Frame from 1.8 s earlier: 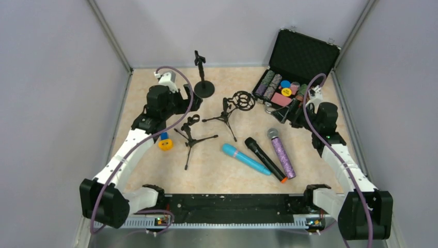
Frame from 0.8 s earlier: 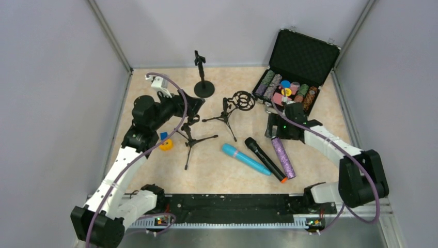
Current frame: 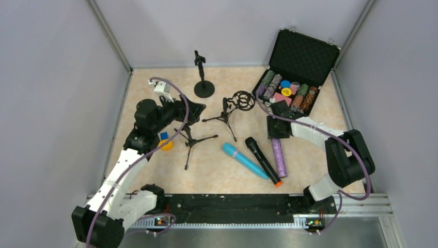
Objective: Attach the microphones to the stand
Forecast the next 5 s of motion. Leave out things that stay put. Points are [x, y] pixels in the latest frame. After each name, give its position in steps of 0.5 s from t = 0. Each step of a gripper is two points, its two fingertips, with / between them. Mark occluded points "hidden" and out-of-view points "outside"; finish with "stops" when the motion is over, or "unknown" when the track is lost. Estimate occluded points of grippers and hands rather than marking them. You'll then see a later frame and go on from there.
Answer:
purple glitter microphone: [278, 151] [275, 144] [275, 144] [275, 144] [275, 144] [275, 144] [275, 140] [275, 137] [270, 120] [263, 114] [262, 112]
light blue microphone: [244, 161] [239, 166] [233, 173] [228, 181] stops
robot's left gripper: [190, 103]/[205, 105] [192, 107]/[206, 109] [193, 108]/[207, 109] [193, 108]/[207, 109] [193, 109]/[206, 109] [193, 109]/[207, 110] [193, 109]/[206, 110] [188, 110]/[203, 109] [204, 111]/[218, 113] [243, 121]/[252, 125] [259, 131]/[263, 133]
robot's right gripper: [270, 137]/[278, 137] [264, 129]/[278, 128] [265, 126]/[281, 125] [265, 134]/[283, 132] [265, 136]/[283, 134] [266, 138]/[282, 137] [270, 140]/[278, 139] [269, 132]/[277, 131] [264, 115]/[271, 115] [257, 108]/[263, 108] [256, 105]/[261, 106]

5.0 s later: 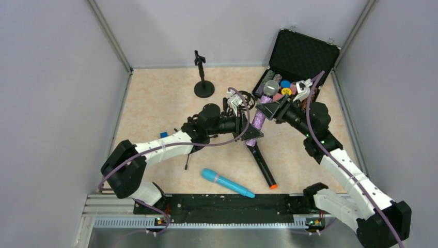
purple glitter microphone: [262, 112] [258, 110] [256, 109] [257, 111] [257, 113] [258, 116] [261, 119] [266, 116] [270, 107] [268, 95] [262, 87]
robot's left gripper: [260, 131]/[263, 133] [254, 129]/[259, 131] [253, 128]/[258, 131] [255, 131]/[258, 134] [254, 132]/[258, 135] [247, 121]/[257, 128] [232, 103]/[242, 107] [220, 81]/[234, 87] [213, 77]/[230, 83] [209, 92]/[226, 99] [210, 92]/[227, 102]
robot's right gripper: [257, 105]/[261, 106] [254, 107]/[264, 107] [256, 105]/[261, 105] [251, 103]/[252, 103] [251, 104]/[252, 103] [252, 108]/[254, 107] [255, 111]/[258, 110] [259, 110]/[264, 109] [263, 101]/[269, 99] [260, 88]/[265, 84] [257, 77]/[263, 71]

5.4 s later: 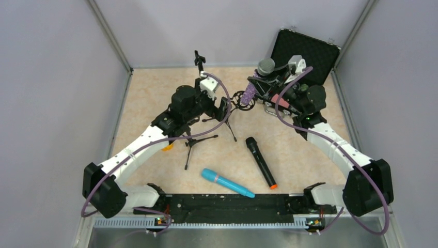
purple glitter microphone: [257, 80] [255, 77] [254, 75] [253, 75] [253, 75] [253, 77] [252, 80] [250, 82] [248, 86] [247, 90] [246, 92]
robot's left gripper: [215, 94]/[231, 106] [218, 94]/[234, 109] [209, 94]/[227, 106] [199, 91]/[217, 100] [200, 93]/[218, 101] stops
robot's right gripper: [248, 76]/[254, 70] [247, 72]/[253, 67] [246, 71]/[252, 66] [245, 71]/[251, 66] [245, 70]/[252, 65] [246, 73]/[252, 68] [246, 74]/[253, 69] [242, 78]/[248, 74] [240, 81]/[246, 76] [239, 86]/[245, 82] [238, 89]/[244, 85]

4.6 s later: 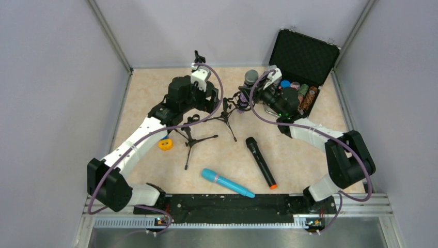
purple glitter microphone: [246, 90] [246, 92] [245, 96] [245, 99] [246, 100] [246, 100] [245, 98] [245, 96] [245, 94] [244, 87] [240, 76]
black tripod stand with ring mount: [231, 112] [231, 112] [231, 112] [231, 113] [231, 114] [231, 114] [230, 113] [230, 112] [231, 112] [231, 108] [228, 101]
robot's left gripper: [202, 93]/[219, 101] [202, 93]/[220, 102] [203, 93]/[220, 102] [205, 94]/[222, 103] [214, 96]/[228, 109] [223, 96]/[231, 112] [227, 92]/[233, 108] [231, 98]/[234, 107] [233, 99]/[235, 105] [232, 94]/[235, 100] [229, 86]/[233, 92]
robot's right gripper: [239, 86]/[245, 82] [238, 89]/[244, 84] [236, 90]/[251, 79] [242, 101]/[256, 89] [248, 118]/[262, 107] [245, 130]/[257, 122] stops

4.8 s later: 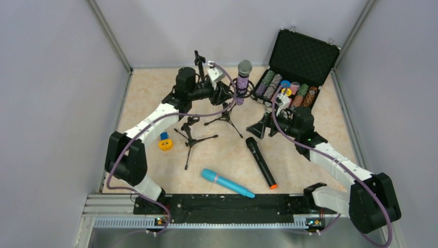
purple glitter microphone: [242, 81] [234, 67] [226, 53] [213, 45] [188, 46] [165, 45] [157, 44] [153, 42] [148, 41] stops
black tripod stand with ring mount: [230, 104] [224, 95] [219, 85] [209, 80] [189, 81] [171, 80] [162, 79] [159, 76] [156, 75] stops
robot's left gripper: [230, 88]/[234, 95] [225, 77]/[230, 83] [215, 63]/[222, 69] [202, 60]/[210, 65] [180, 63]/[188, 66] [157, 62]/[166, 63] [149, 60]/[158, 60] [146, 57]/[155, 56] [144, 56]/[152, 55] [141, 57]/[150, 56] [140, 58]/[148, 56]

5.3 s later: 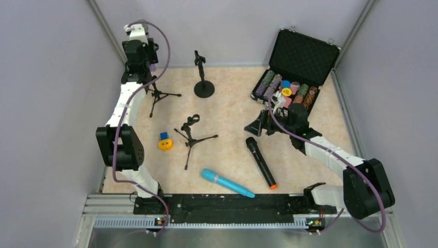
purple glitter microphone: [146, 45] [145, 49] [146, 58] [149, 68] stops
black tripod stand with ring mount: [155, 75] [155, 78] [155, 83] [156, 88] stops
robot's left gripper: [135, 54]/[150, 52] [133, 53]/[149, 50] [128, 50]/[146, 47] [126, 50]/[145, 47] [144, 68]/[164, 67] [174, 94]/[188, 95] [180, 113]/[192, 114] [184, 111]/[196, 117] [187, 116]/[202, 126] [184, 115]/[199, 125] [187, 119]/[198, 127]

